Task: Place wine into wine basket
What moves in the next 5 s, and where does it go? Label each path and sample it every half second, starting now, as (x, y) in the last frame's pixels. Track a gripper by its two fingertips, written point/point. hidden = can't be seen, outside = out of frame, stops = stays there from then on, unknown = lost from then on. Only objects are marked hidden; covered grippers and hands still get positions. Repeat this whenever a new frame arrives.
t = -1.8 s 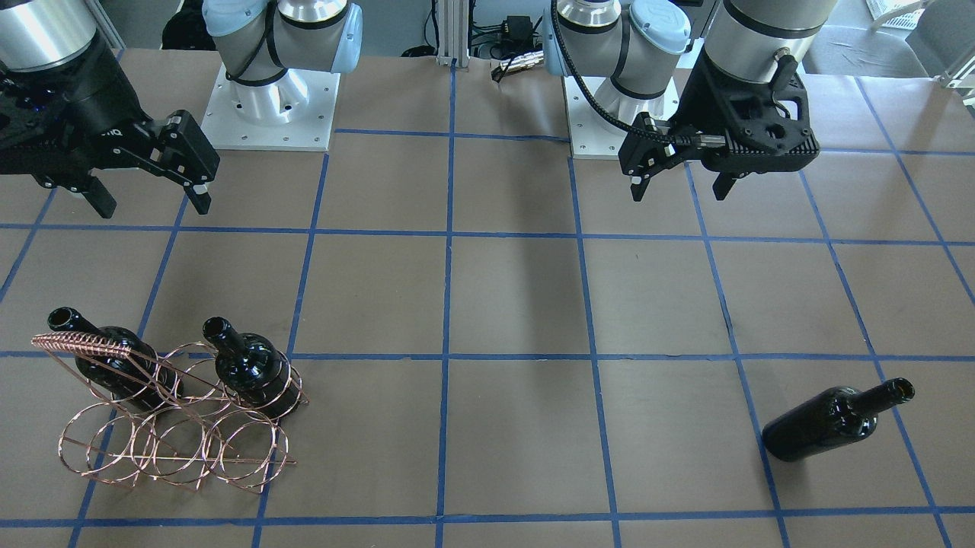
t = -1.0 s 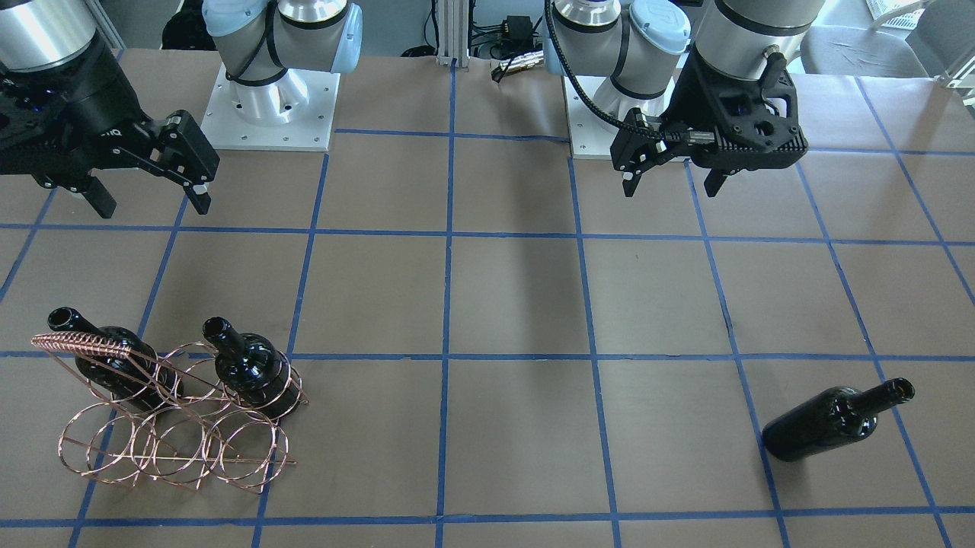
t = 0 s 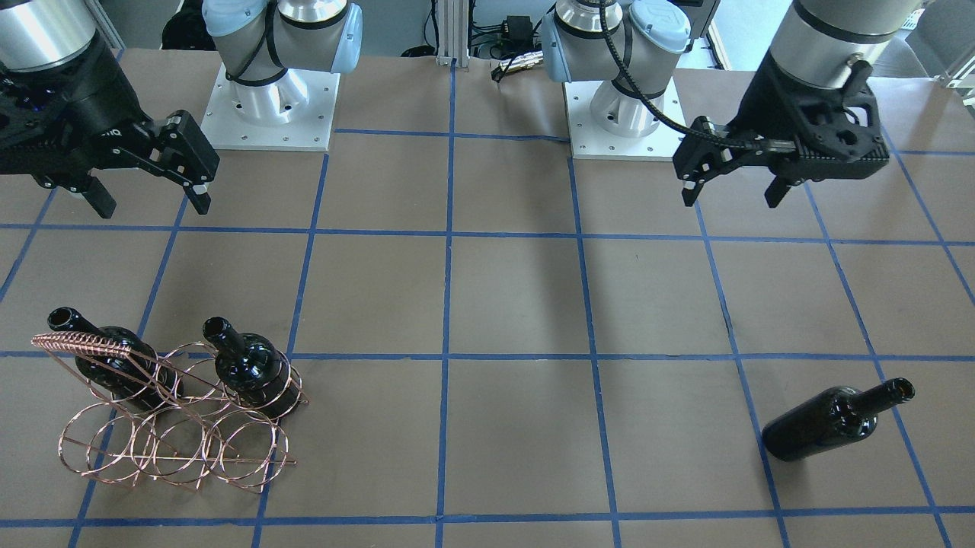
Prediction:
dark wine bottle: (832, 420) (832, 420) (832, 420) (832, 420) (832, 420) (832, 420) (832, 420) (830, 419) (824, 414) (808, 406) (712, 376)
robot's left gripper: (766, 203)/(690, 202) (903, 240)/(827, 237) (931, 340)/(856, 334) (916, 390)/(846, 384) (914, 403)/(848, 397) (899, 398)/(845, 393) (892, 397)/(857, 394) (900, 405)/(863, 402) (881, 397)/(857, 394) (871, 383)/(847, 380) (794, 351)/(769, 351)

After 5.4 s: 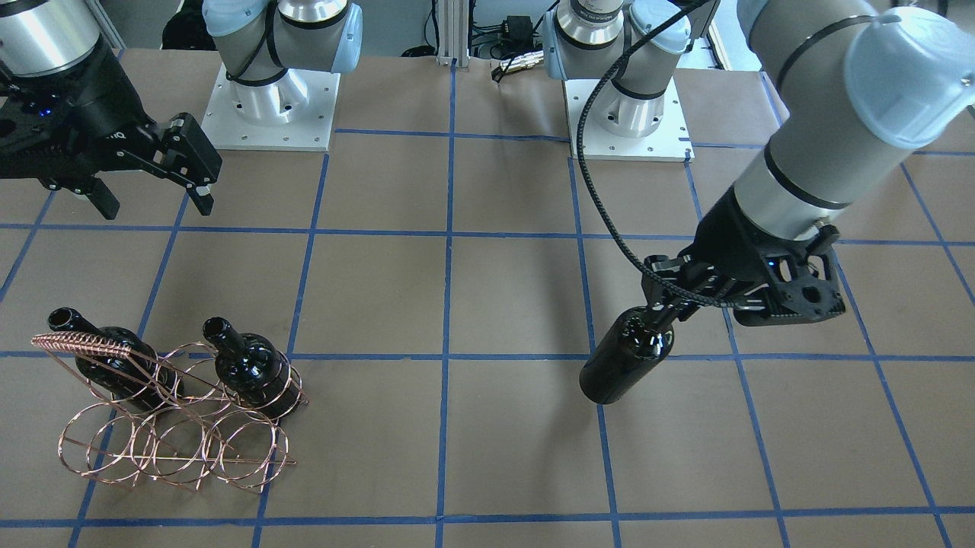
dark wine bottle: (631, 350) (562, 315) (512, 288) (497, 279) (490, 275) (488, 274) (486, 274) (482, 270) stops
robot's left gripper: (677, 314)/(653, 315) (582, 268)/(558, 269) (537, 249)/(514, 251) (521, 245)/(499, 247) (511, 242)/(489, 243) (509, 244)/(487, 245) (507, 244)/(485, 246) (530, 235)/(471, 238) (598, 248)/(527, 249) (706, 239)/(631, 243) (754, 210)/(678, 215)
robot's right gripper: (203, 208)/(114, 210) (202, 208)/(113, 210) (202, 208)/(113, 211) (202, 208)/(113, 211) (201, 208)/(112, 211) (201, 208)/(112, 211) (202, 208)/(113, 211) (202, 209)/(113, 211) (201, 208)/(112, 210) (204, 220)/(114, 218) (337, 226)/(254, 218)

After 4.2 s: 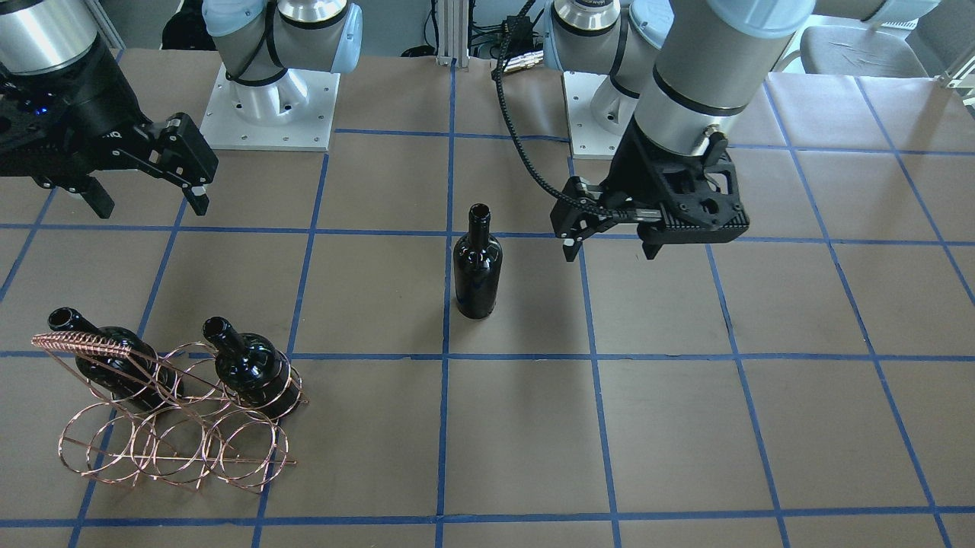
dark wine bottle: (478, 268) (479, 268) (479, 268) (480, 268) (480, 268) (480, 268) (481, 269) (460, 266) (393, 257) (326, 248) (270, 267)
robot's left gripper: (641, 253)/(569, 255) (731, 226)/(654, 231) (760, 203)/(683, 207) (771, 196)/(693, 197) (770, 184)/(693, 185) (782, 179)/(706, 182) (788, 181)/(713, 185) (789, 178)/(714, 183) (786, 179)/(712, 183) (777, 177)/(703, 181) (742, 176)/(667, 178)
robot's right gripper: (198, 208)/(108, 210) (232, 229)/(144, 226) (391, 215)/(311, 204) (499, 191)/(427, 177) (526, 223)/(461, 211) (521, 229)/(461, 217) (507, 233)/(465, 224) (496, 233)/(474, 229) (470, 223)/(446, 219) (338, 203)/(312, 203) (185, 189)/(155, 190)

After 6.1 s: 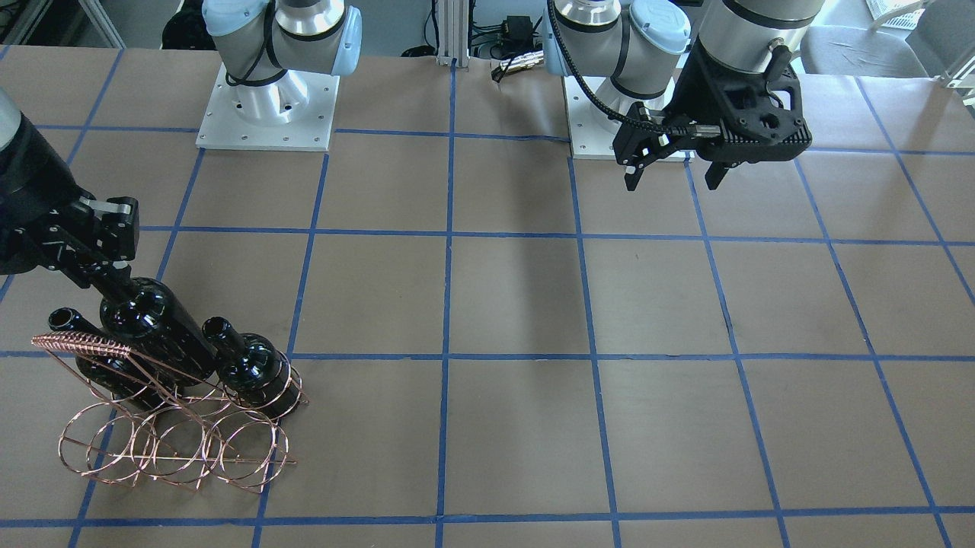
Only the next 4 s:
dark wine bottle: (152, 324) (157, 332) (162, 340) (169, 356) (176, 366) stops
robot's left gripper: (705, 185)/(632, 186) (703, 186)/(630, 188) (707, 187)/(633, 188) (707, 188)/(634, 189) (708, 189)/(635, 190) (723, 186)/(650, 189) (743, 174)/(668, 181) (757, 171)/(681, 178) (756, 162)/(679, 169)
robot's right gripper: (119, 275)/(86, 278) (124, 285)/(90, 288) (135, 303)/(103, 307) (154, 329)/(124, 333) (155, 331)/(124, 336) (159, 286)/(68, 295) (191, 203)/(104, 200) (231, 181)/(148, 176) (231, 183)/(147, 179)

